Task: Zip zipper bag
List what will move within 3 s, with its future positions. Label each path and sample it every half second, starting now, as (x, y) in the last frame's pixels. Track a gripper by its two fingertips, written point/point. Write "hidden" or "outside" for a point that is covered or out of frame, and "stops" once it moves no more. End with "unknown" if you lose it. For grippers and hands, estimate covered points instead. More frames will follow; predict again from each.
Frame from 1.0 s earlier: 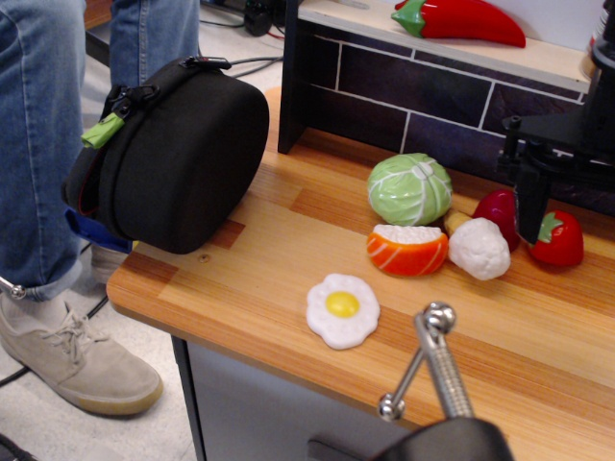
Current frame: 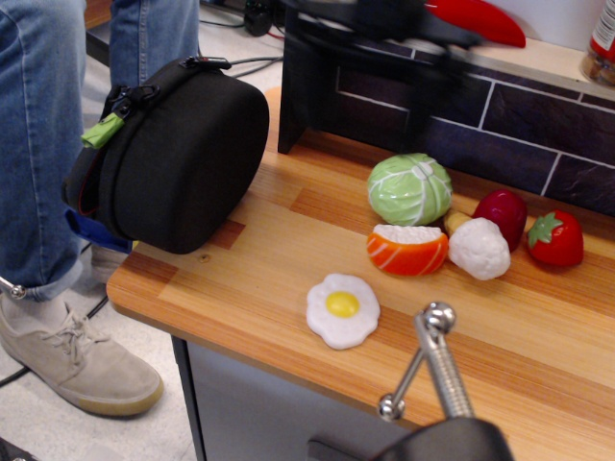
black robot gripper: (317, 123)/(416, 150) (175, 94)/(258, 125) (57, 85)/(133, 121) (63, 119)/(121, 155) (76, 139)/(115, 168) (80, 157)/(100, 170) (73, 176)/(86, 184)

